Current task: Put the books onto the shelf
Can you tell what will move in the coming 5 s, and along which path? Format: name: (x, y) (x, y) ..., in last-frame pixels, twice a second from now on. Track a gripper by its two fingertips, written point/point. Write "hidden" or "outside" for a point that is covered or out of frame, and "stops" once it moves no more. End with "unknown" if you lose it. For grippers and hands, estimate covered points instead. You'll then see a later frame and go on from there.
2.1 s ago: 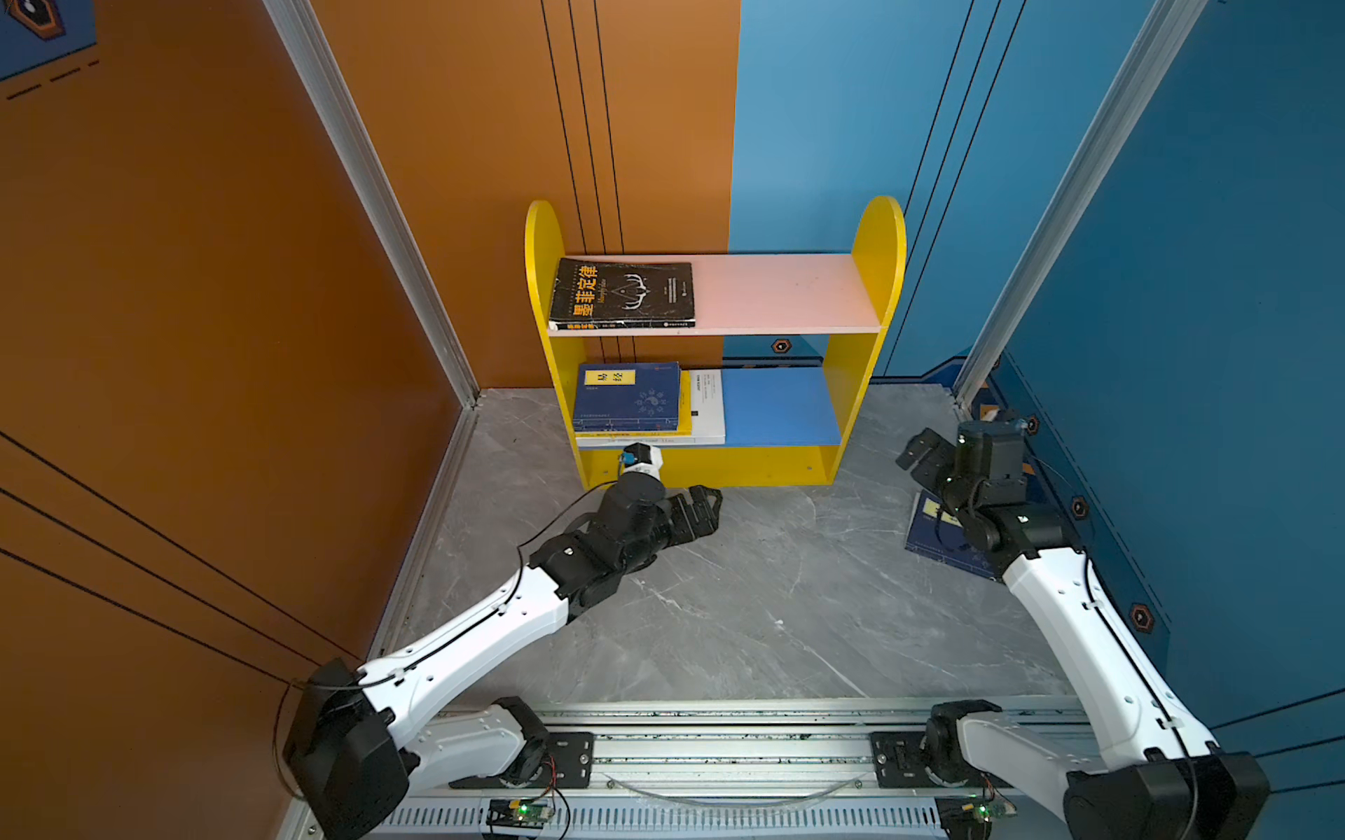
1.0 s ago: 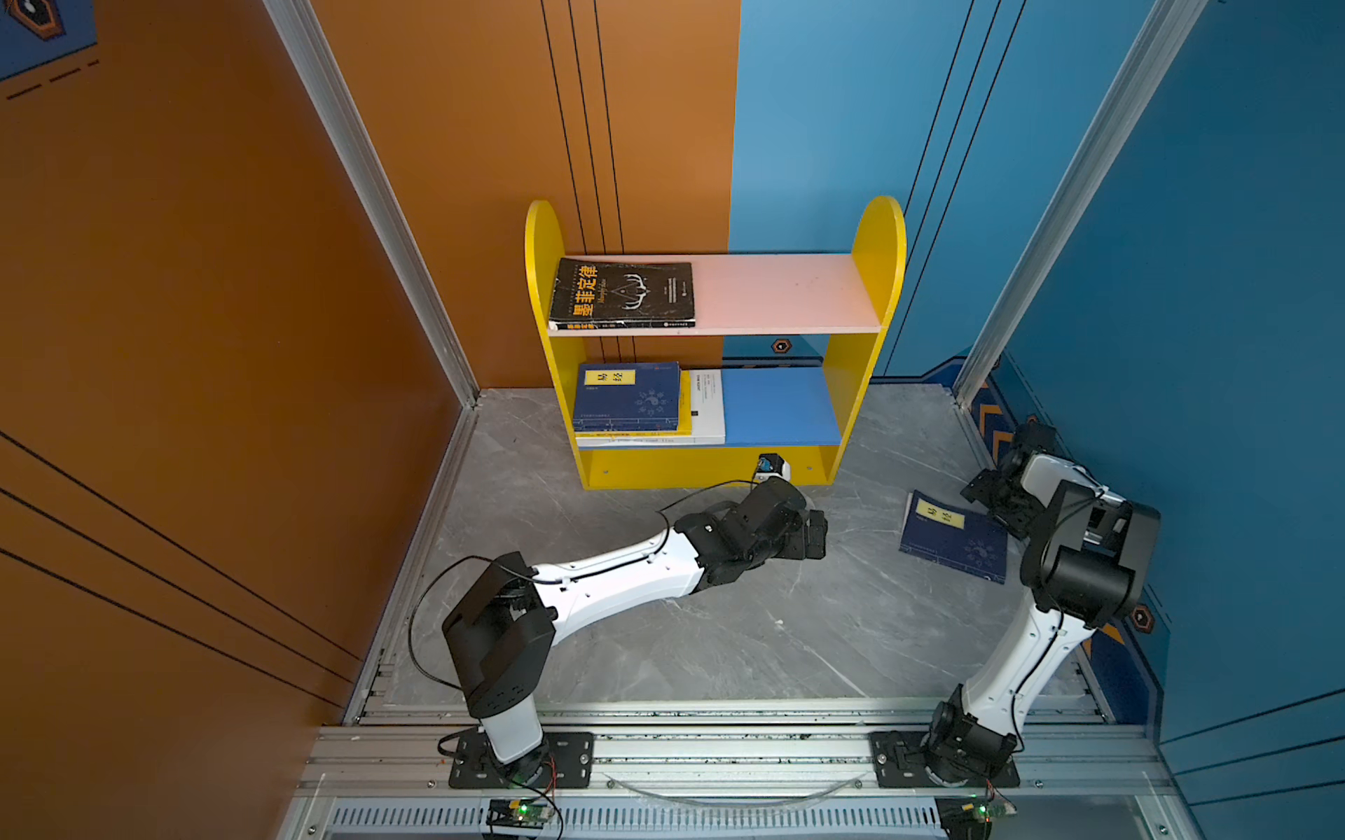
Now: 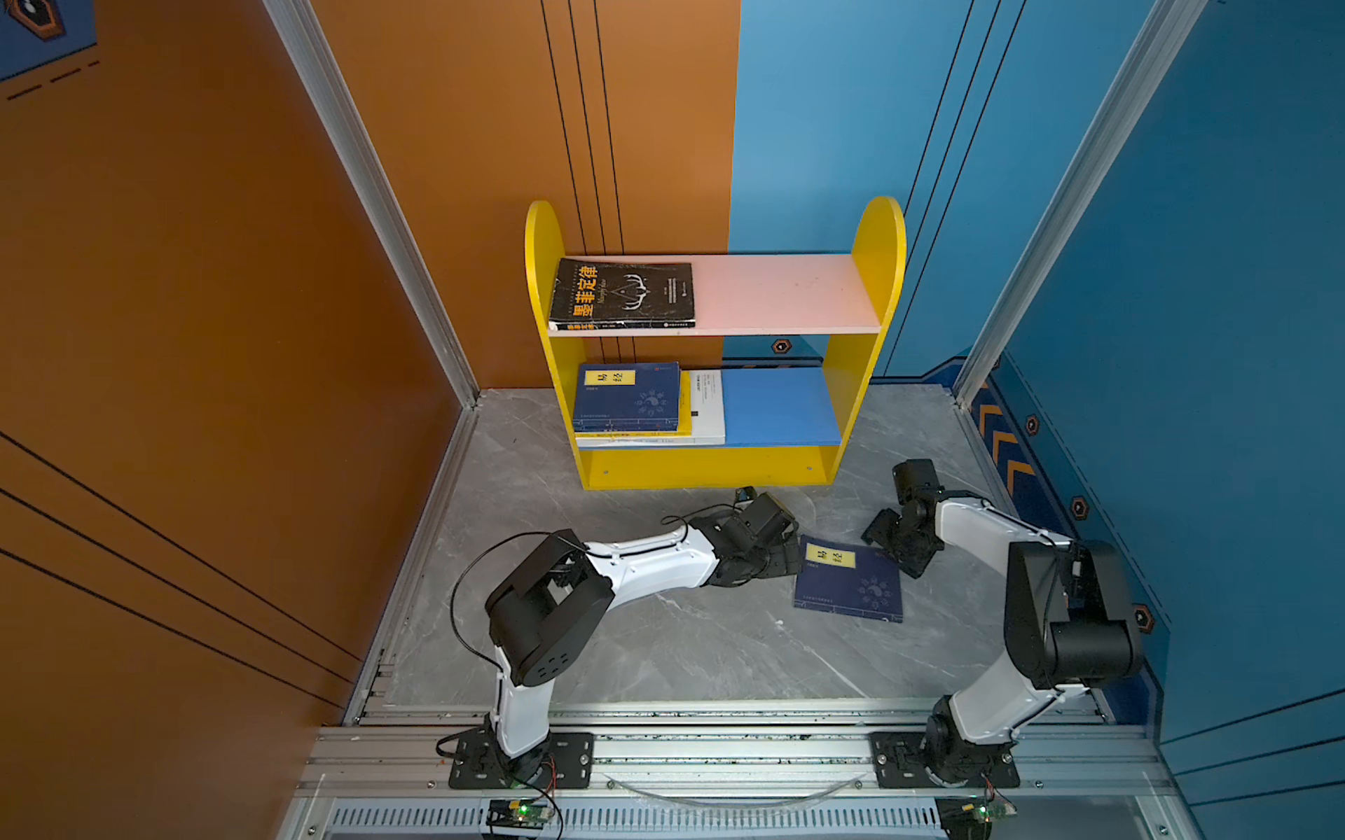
dark blue book with yellow label: (849, 577) (828, 585) (813, 586) (797, 580) (799, 580) (798, 576) (796, 559) (795, 548) (791, 553) (781, 553) (773, 523)
robot's left gripper: (748, 564)/(798, 558) (796, 615)/(849, 621) (786, 621)/(837, 616) (705, 581)/(752, 562) (724, 597)/(765, 570) (761, 592)/(790, 564) (770, 583)/(794, 566) (783, 552)/(804, 535) (768, 558)/(787, 537) (759, 570)/(762, 566) (758, 520)/(762, 518)
robot's right gripper: (868, 544)/(898, 566) (847, 549)/(875, 572) (835, 564)/(863, 583) (815, 596)/(850, 612) (811, 537)/(841, 548) (806, 548)/(829, 555) (791, 533)/(813, 539) (777, 537)/(796, 542) (770, 543)/(789, 549) (778, 543)/(797, 550) (817, 471)/(847, 500)

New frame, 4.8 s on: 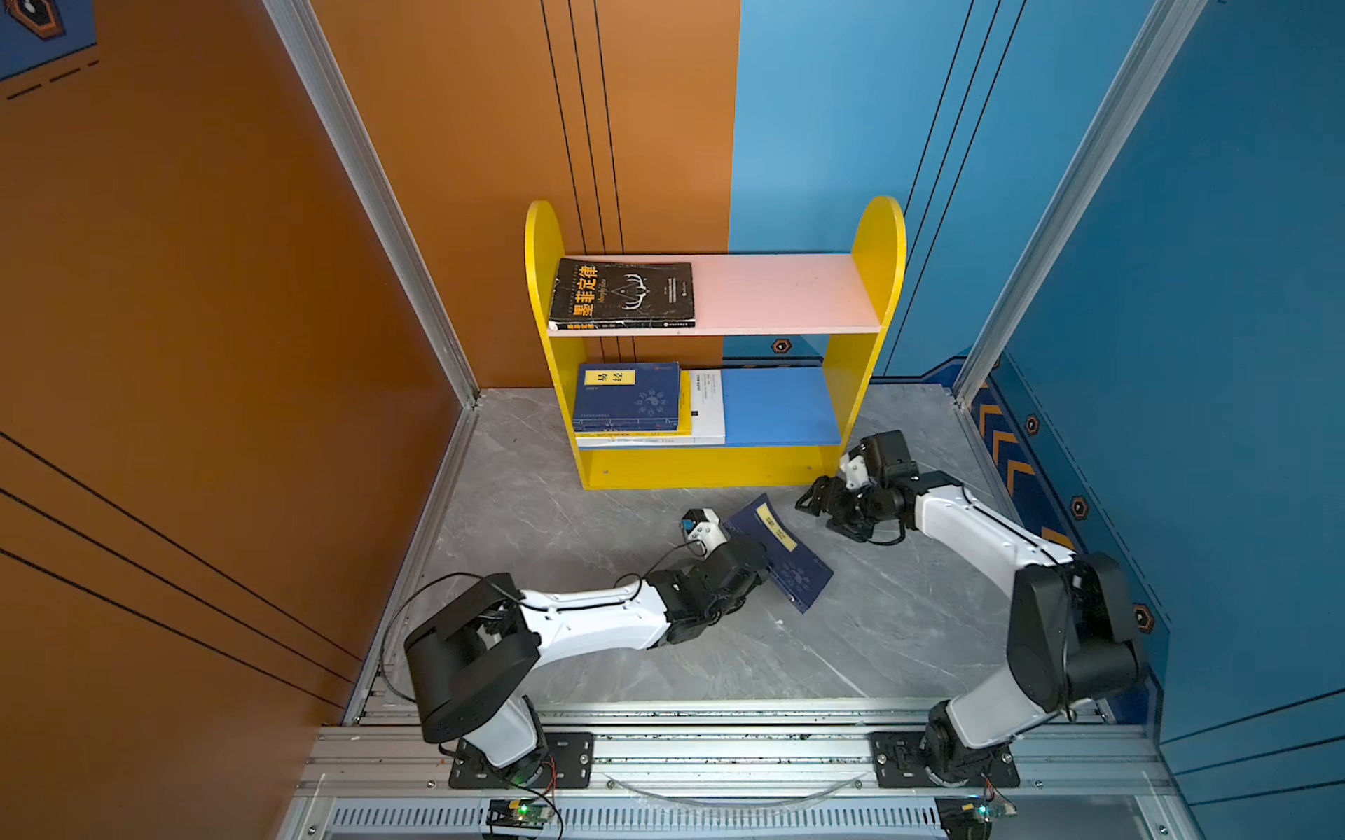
dark blue book with yellow label: (776, 552) (765, 491) (720, 444) (675, 396) (666, 386) (657, 382) (648, 378) (630, 390) stops
robot's left gripper: (761, 548)/(763, 545) (735, 475)/(738, 473) (677, 411)/(679, 407) (656, 400)/(658, 397) (647, 391)/(648, 387) (639, 395)/(640, 389) (564, 437)/(578, 392) (539, 499)/(557, 454) (546, 488)/(565, 445) (555, 465)/(573, 424) (568, 448)/(590, 408)
robot's right gripper: (797, 506)/(826, 525) (834, 441)/(854, 477) (793, 417)/(796, 454) (723, 411)/(726, 439) (694, 413)/(695, 432) (691, 411)/(692, 414) (685, 394)/(686, 396) (665, 401)/(667, 403) stops

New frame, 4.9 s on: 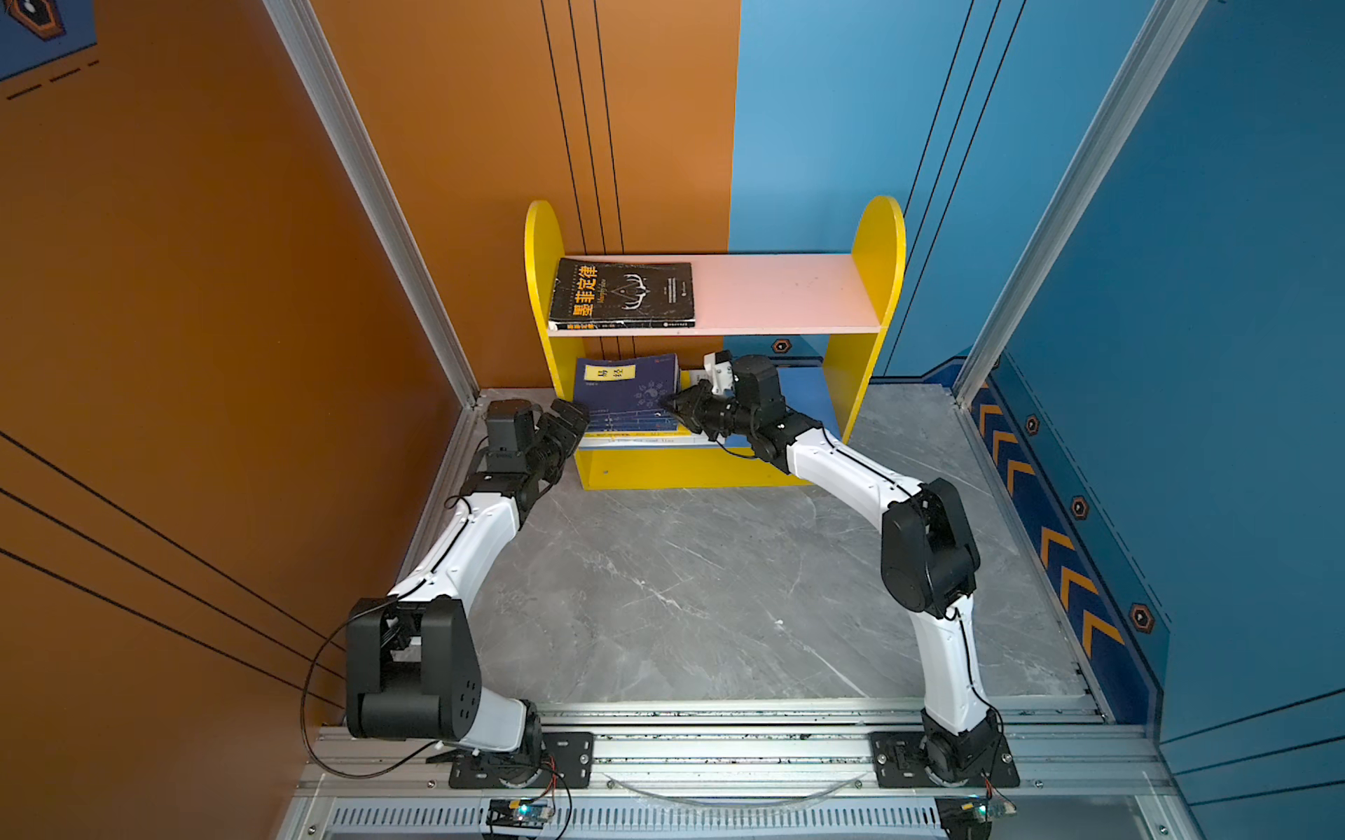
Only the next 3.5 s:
robot's left gripper: (566, 448)/(588, 408) (566, 452)/(587, 411) (578, 450)/(597, 411) (574, 451)/(607, 425) (481, 552)/(537, 533) (489, 543)/(542, 526) (503, 509)/(555, 498) (515, 509)/(566, 502)
robot's right gripper: (660, 403)/(662, 405) (658, 399)/(668, 409) (687, 393)/(719, 406) (752, 450)/(800, 460) (904, 498)/(958, 528) (921, 523)/(979, 545) (893, 500)/(947, 514) (888, 500)/(941, 513)

